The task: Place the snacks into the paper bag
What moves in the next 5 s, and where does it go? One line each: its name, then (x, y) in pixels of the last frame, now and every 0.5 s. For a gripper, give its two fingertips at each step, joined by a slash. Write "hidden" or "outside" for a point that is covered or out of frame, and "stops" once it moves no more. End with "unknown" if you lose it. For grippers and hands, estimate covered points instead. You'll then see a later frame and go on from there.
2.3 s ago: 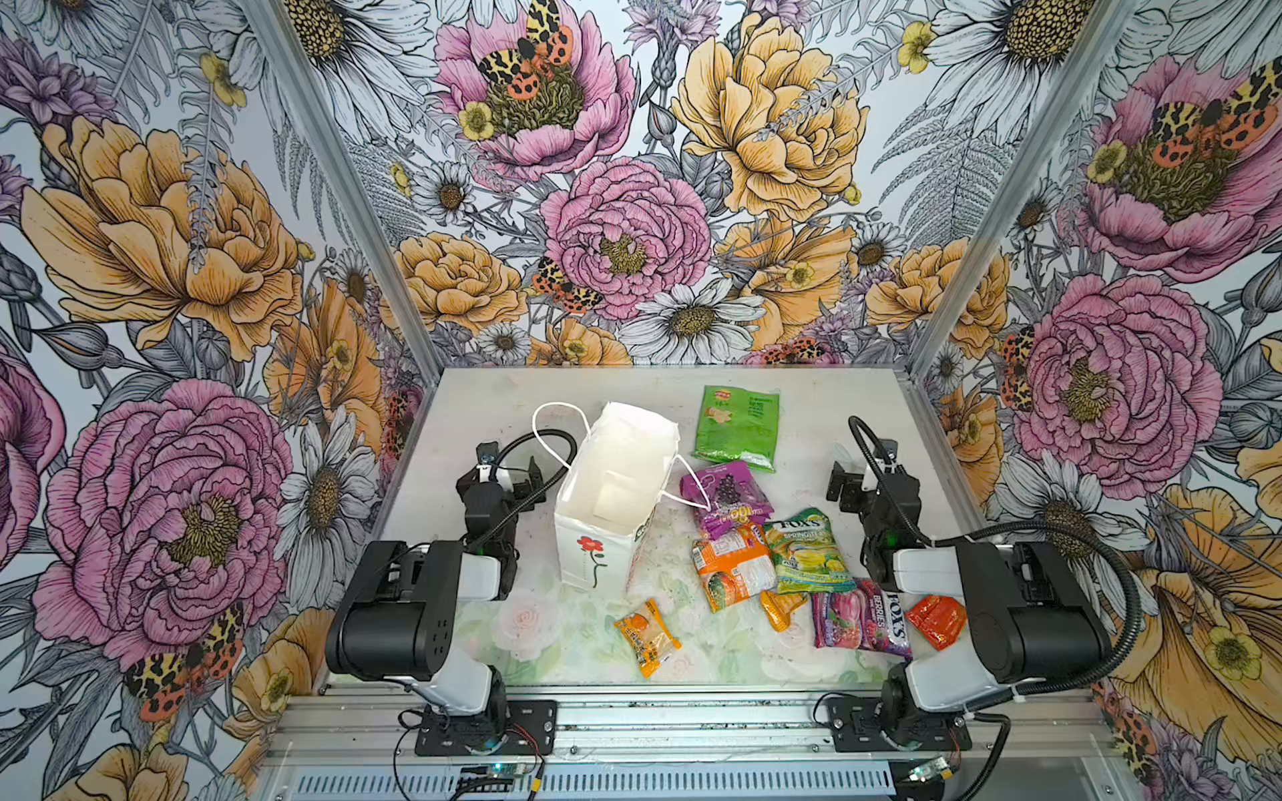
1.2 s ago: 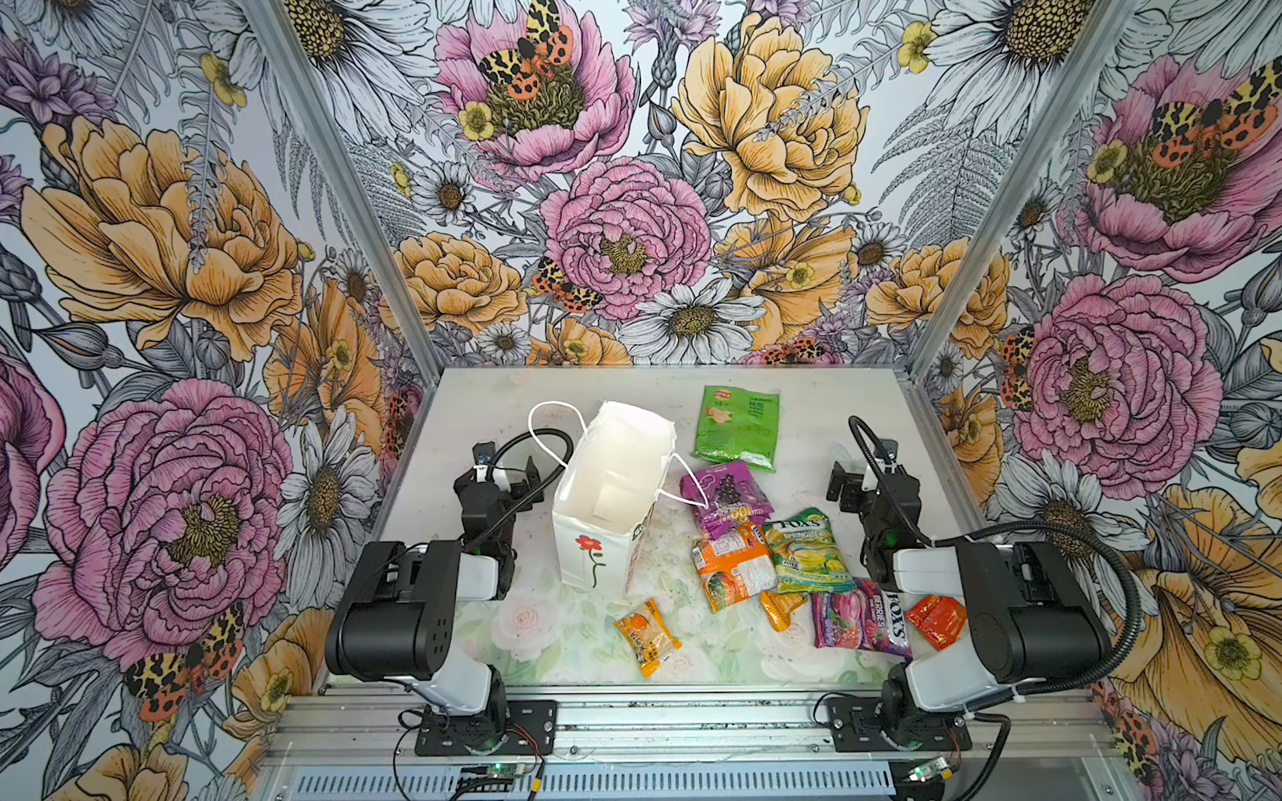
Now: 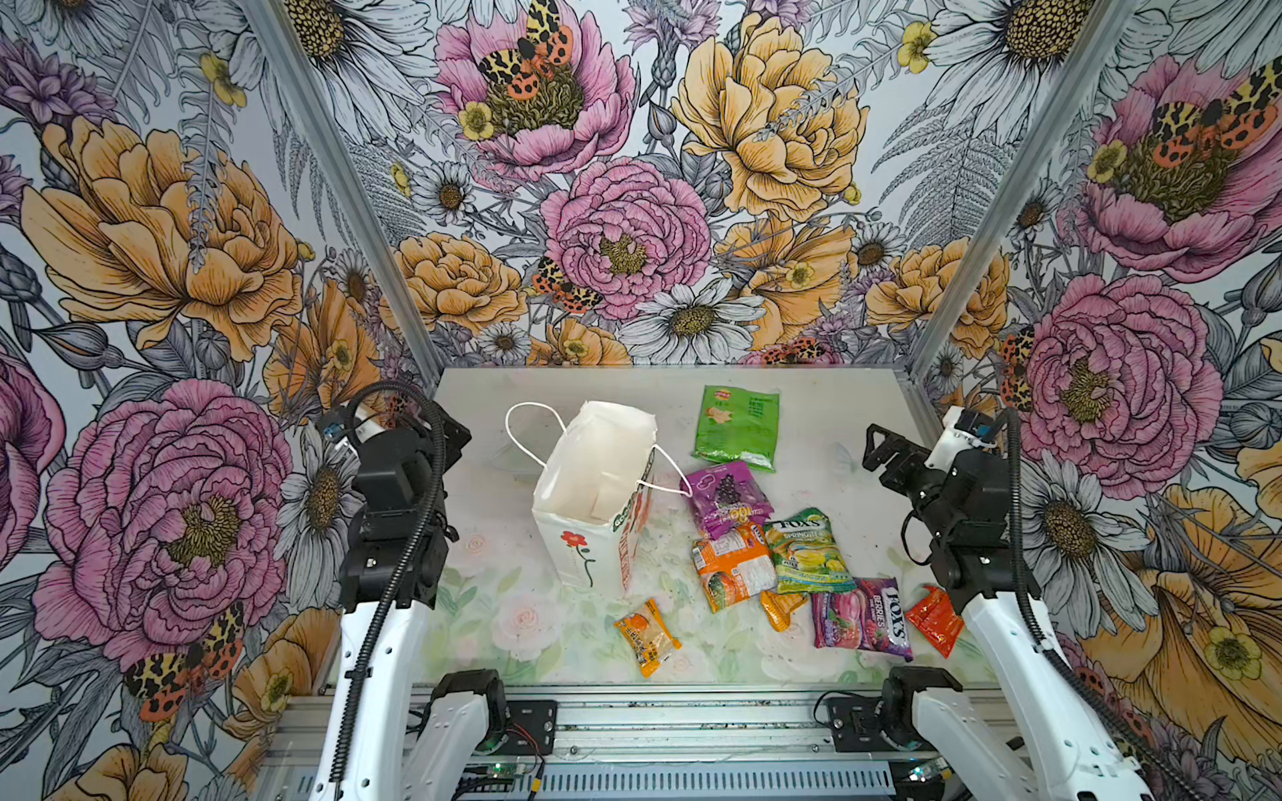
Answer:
white paper bag with red flower: (595, 495) (595, 495) (594, 495) (591, 495) (567, 473) (541, 453) stops
purple grape snack bag: (725, 499) (725, 499) (725, 499) (725, 499) (725, 499) (725, 499) (725, 499) (700, 514) (689, 521) stops
robot's left gripper: (390, 447)/(438, 403) (488, 471)/(552, 452) (515, 495)/(555, 485) (545, 485)/(557, 483) (543, 479)/(544, 478) (507, 478)/(509, 477) (501, 477)/(502, 476) stops
robot's right gripper: (870, 429)/(916, 451) (828, 469)/(871, 484) (820, 493)/(860, 503) (813, 501)/(850, 509) (808, 504)/(847, 514) (784, 450)/(821, 468) (747, 444)/(777, 459) (691, 469)/(717, 479) (739, 409)/(778, 416) (749, 411)/(786, 412) (758, 416)/(782, 421)

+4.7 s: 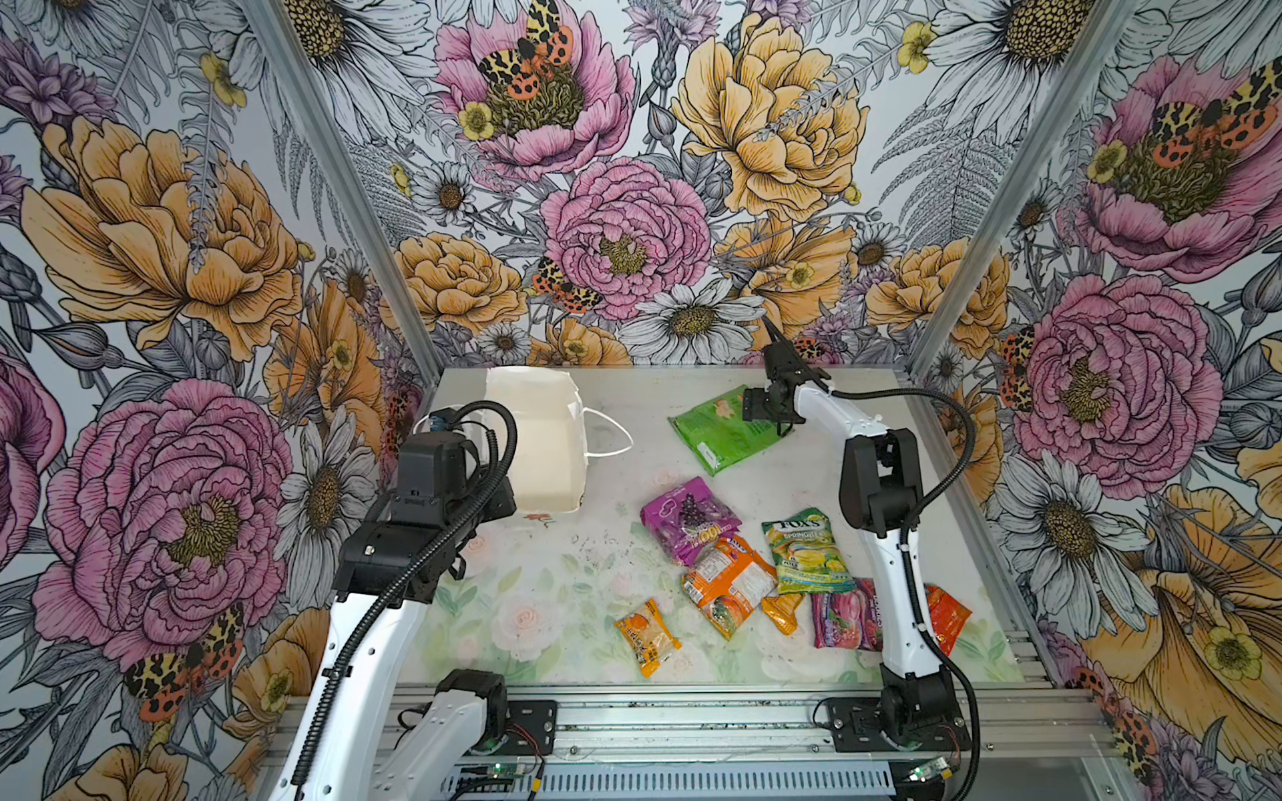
white paper bag with red flower: (535, 447) (536, 453) (548, 453) (582, 455) (596, 449) (615, 457) stops
bright green chip bag: (729, 429) (724, 431) (726, 443) (752, 443) (793, 432) (792, 391) (739, 347) (649, 362) (623, 421) (632, 425) (626, 434)
robot's left gripper: (496, 477)/(498, 477) (495, 480)/(497, 480) (509, 483)/(510, 482) (545, 473)/(547, 473) (562, 465)/(564, 464) (579, 464)/(581, 464) stops
robot's right gripper: (751, 410)/(788, 412) (763, 423)/(771, 424) (774, 460)/(775, 461) (794, 433)/(795, 434) (807, 403)/(808, 403) (811, 347)/(812, 348) (762, 272)/(763, 272) (651, 314)/(652, 314) (620, 356)/(621, 356) (630, 368)/(631, 368) (622, 410)/(623, 409)

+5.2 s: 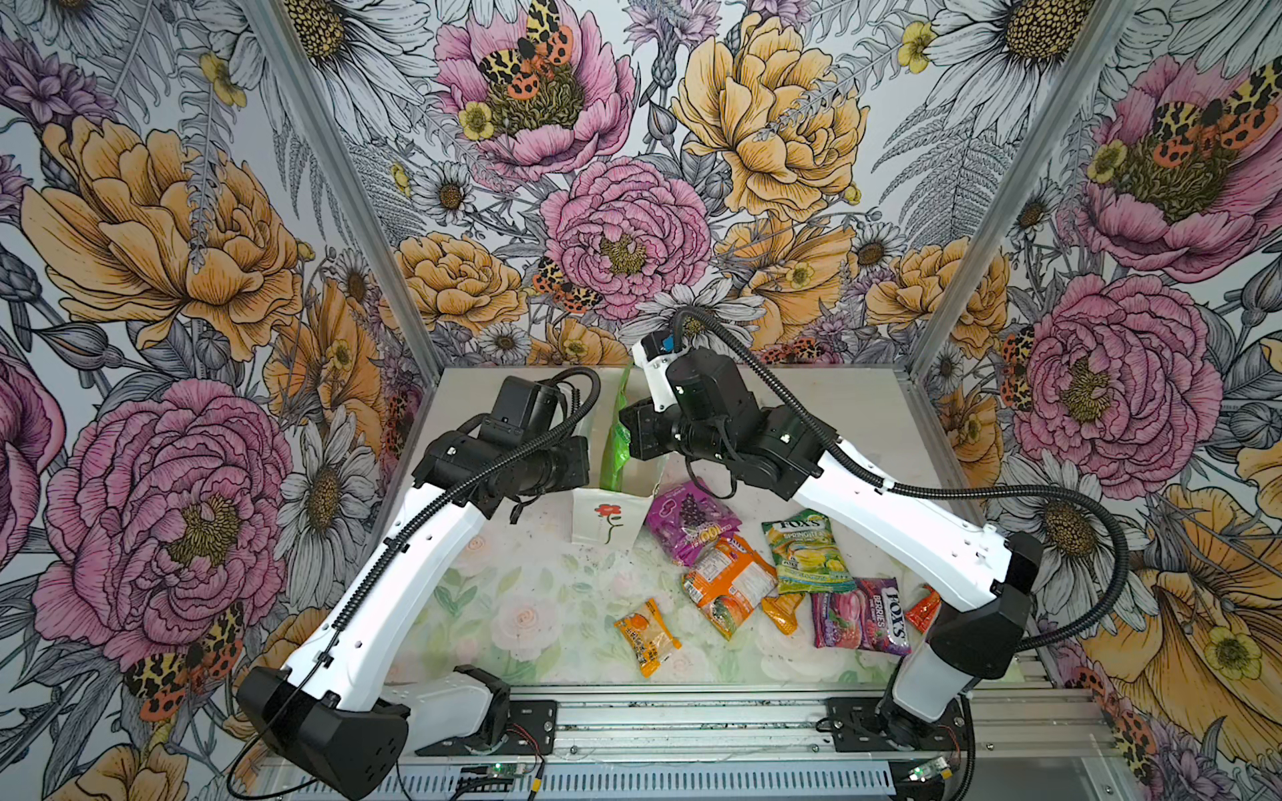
white paper bag with red flower: (615, 457) (613, 457) (610, 458) (609, 460) (602, 458) (596, 452) (591, 450) (585, 449) (577, 449) stops
bright green chip bag: (621, 441) (631, 450) (630, 458) (629, 461) (623, 458) (617, 460) (612, 463) (607, 464) (599, 461) stops
robot's left gripper: (582, 467)/(583, 467) (577, 468)/(578, 468) (573, 468)/(574, 467) (572, 469)/(573, 468) (559, 464)/(561, 463) (554, 454)/(556, 454) (552, 450)/(553, 450) (542, 453)/(544, 453) stops
robot's right gripper: (624, 413)/(625, 413) (626, 435)/(628, 435) (639, 439)/(640, 438) (625, 446)/(649, 441) (709, 446)/(744, 444) (753, 517)/(783, 534) (703, 527)/(726, 549) (689, 483)/(711, 502) (692, 508)/(716, 523) (686, 524)/(698, 530) (688, 523)/(689, 524)

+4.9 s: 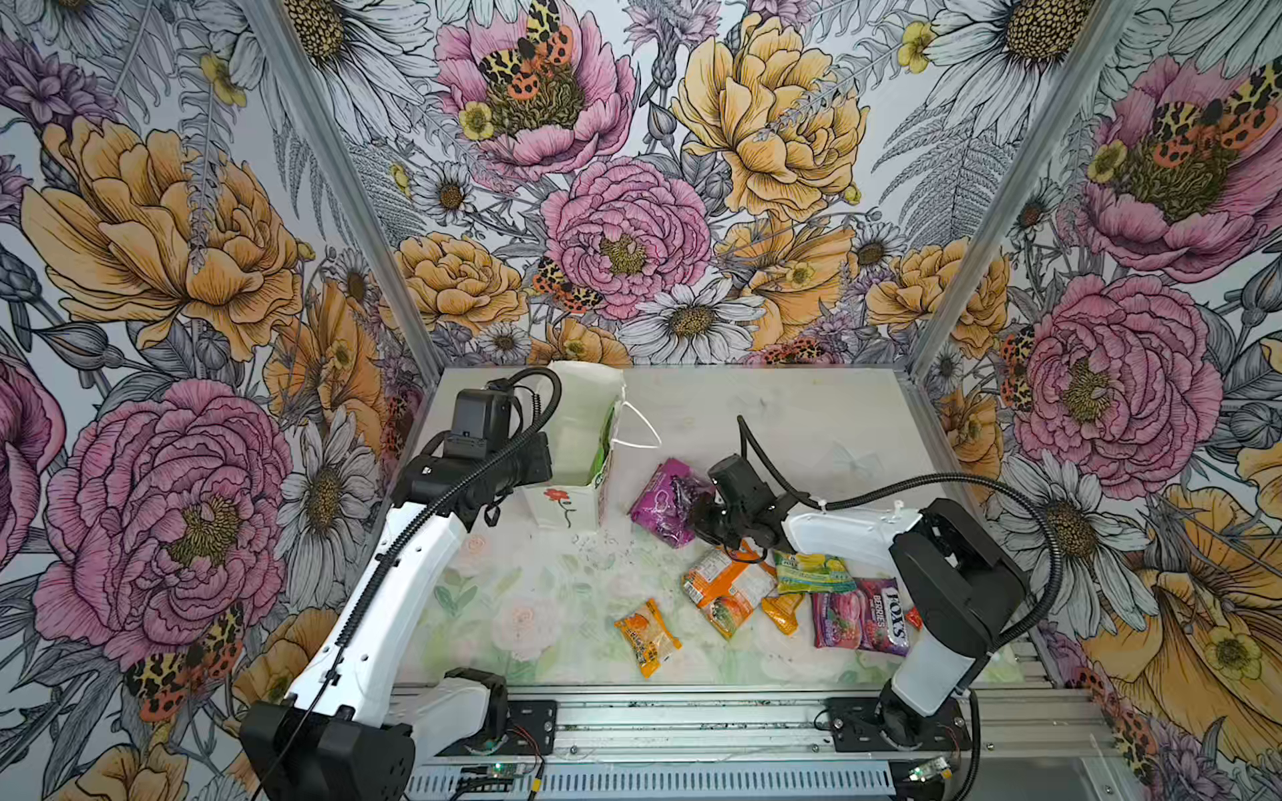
white paper bag with red flower: (573, 449) (573, 449) (593, 449) (606, 454) (613, 457) (615, 460) (619, 464) (627, 467) stops
bright green chip bag: (595, 461) (595, 461) (611, 461) (619, 459) (625, 466) (630, 473) (635, 480) (643, 483) stops
purple grape snack bag: (673, 503) (675, 503) (701, 501) (736, 463) (736, 423) (692, 419) (650, 454) (644, 467) (643, 471) hidden hidden
robot's left gripper: (539, 455)/(541, 455) (538, 455)/(540, 454) (550, 452)/(551, 452) (566, 453)/(568, 453) (581, 454)/(582, 454) (586, 454)/(587, 454) (593, 457)/(594, 457) (610, 460)/(612, 460) (613, 462)/(615, 462) stops
robot's right gripper: (687, 523)/(689, 524) (689, 522)/(689, 522) (709, 508)/(710, 509) (741, 473)/(742, 474) (756, 430)/(757, 431) (687, 435)/(688, 435) (650, 467)/(652, 466) (637, 481)/(638, 481) stops

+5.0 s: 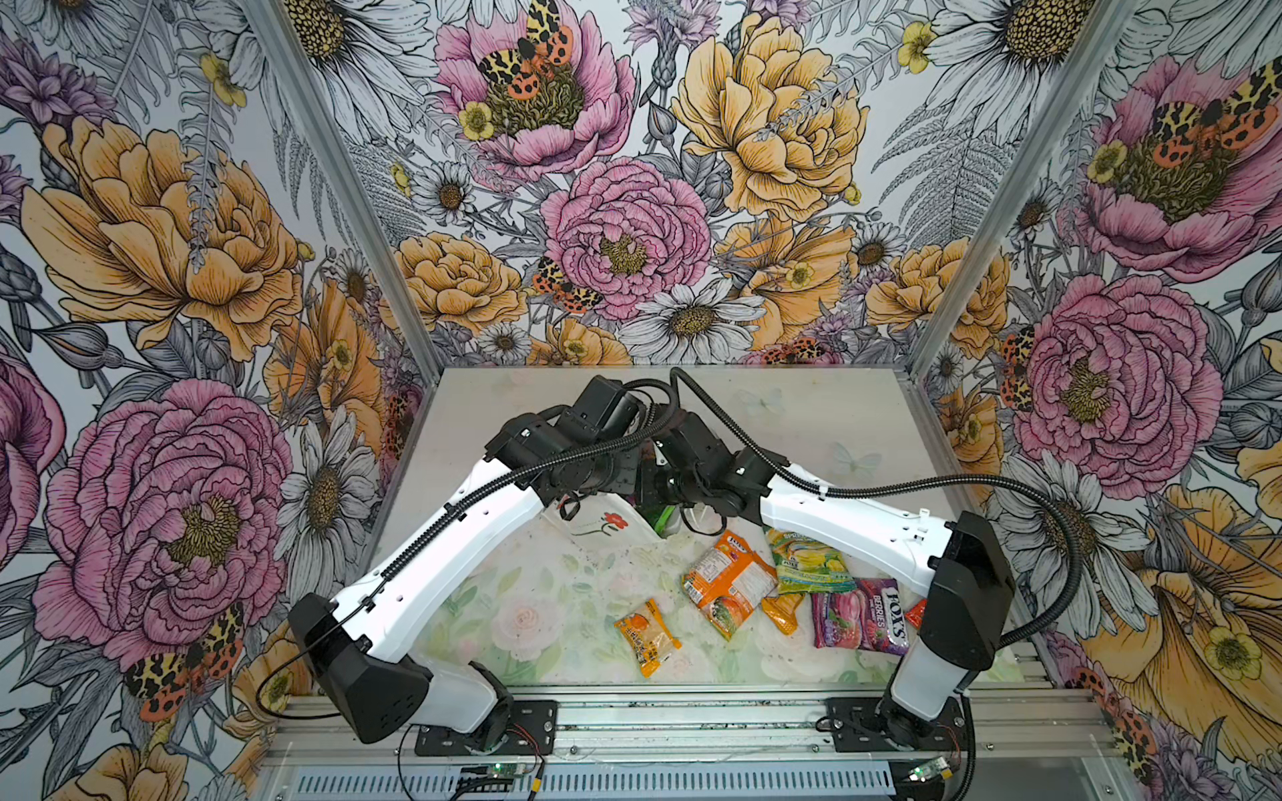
white paper bag with red flower: (631, 471) (623, 472) (594, 468) (572, 467) stops
bright green chip bag: (649, 491) (642, 487) (617, 474) (596, 469) stops
yellow-green Fox's candy bag: (807, 553) (807, 553) (807, 553) (807, 553) (807, 553) (807, 551) (807, 547) (799, 540) (786, 535) (778, 525) (779, 521)
robot's left gripper: (620, 469)/(621, 470) (616, 469)/(617, 469) (579, 452)/(580, 452) (539, 462)/(541, 462) stops
robot's right gripper: (632, 481)/(637, 481) (623, 468)/(639, 469) (665, 443)/(690, 442) (752, 480)/(804, 482) (759, 562)/(813, 568) (783, 578)/(838, 592) (729, 568)/(778, 583) (751, 525)/(799, 542) (772, 554)/(819, 575) (714, 540)/(761, 554) (795, 503)/(844, 516)

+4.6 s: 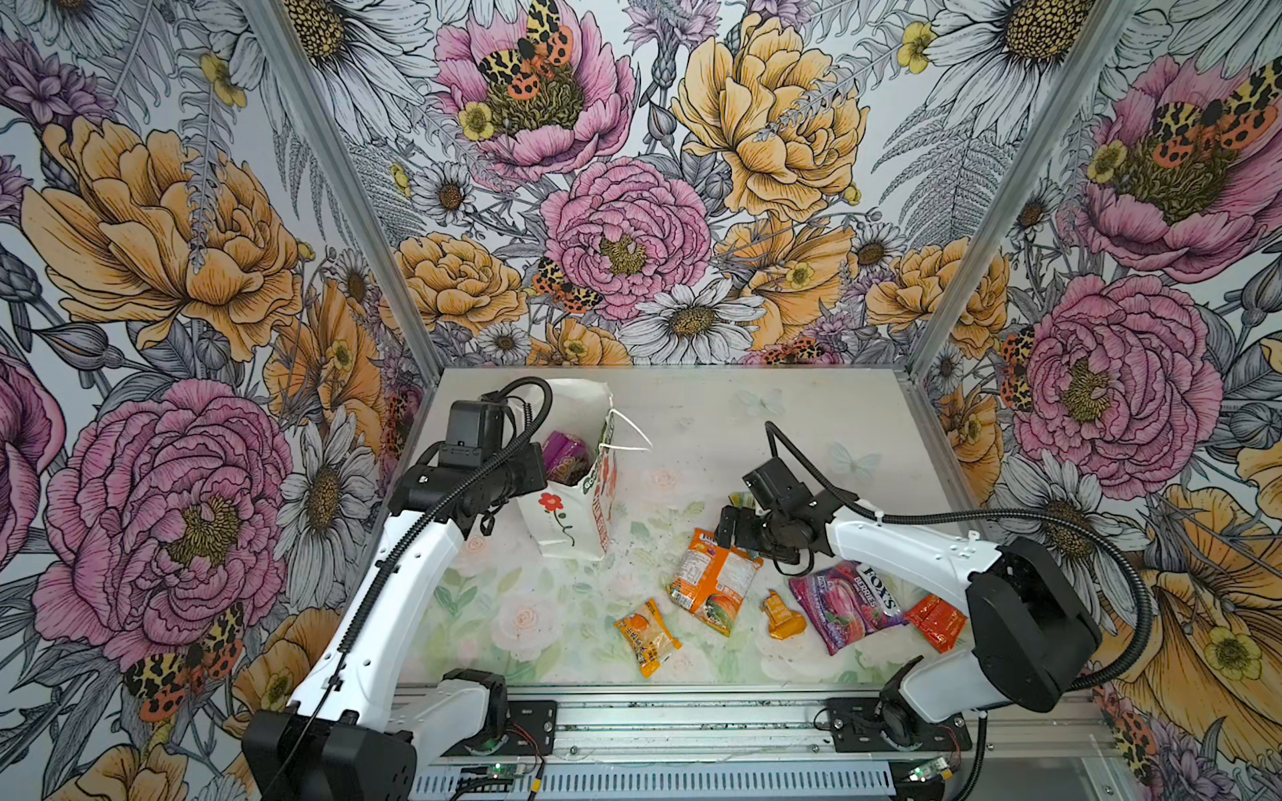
white paper bag with red flower: (565, 467) (565, 467) (565, 467) (565, 467) (566, 467) (604, 458) (633, 455) (639, 458) (643, 462) stops
bright green chip bag: (589, 469) (589, 469) (589, 469) (589, 469) (590, 469) (625, 461) (651, 459) (657, 462) (662, 466) stops
purple grape snack bag: (563, 461) (563, 461) (563, 461) (563, 461) (563, 459) (597, 451) (624, 447) (634, 448) (639, 449) hidden hidden
yellow-green Fox's candy bag: (777, 523) (779, 521) (778, 521) (777, 521) (787, 519) (805, 491) (785, 451) (737, 416) (699, 402) (675, 420) (657, 443)
robot's left gripper: (536, 467)/(537, 466) (536, 467)/(537, 467) (536, 467)/(537, 466) (537, 466)/(538, 466) (537, 466)/(538, 466) (577, 448)/(578, 448) (613, 439)/(614, 439) (617, 441)/(619, 441) (618, 444)/(619, 445) (623, 450)/(624, 451) (626, 453)/(628, 453)
robot's right gripper: (718, 535)/(765, 547) (804, 504)/(850, 518) (798, 523)/(829, 533) (804, 525)/(805, 525) (815, 524)/(817, 524) (819, 495)/(820, 496) (815, 446)/(816, 446) (763, 388)/(764, 388) (696, 411)/(697, 412) (675, 419)/(676, 420) (654, 428)/(654, 428)

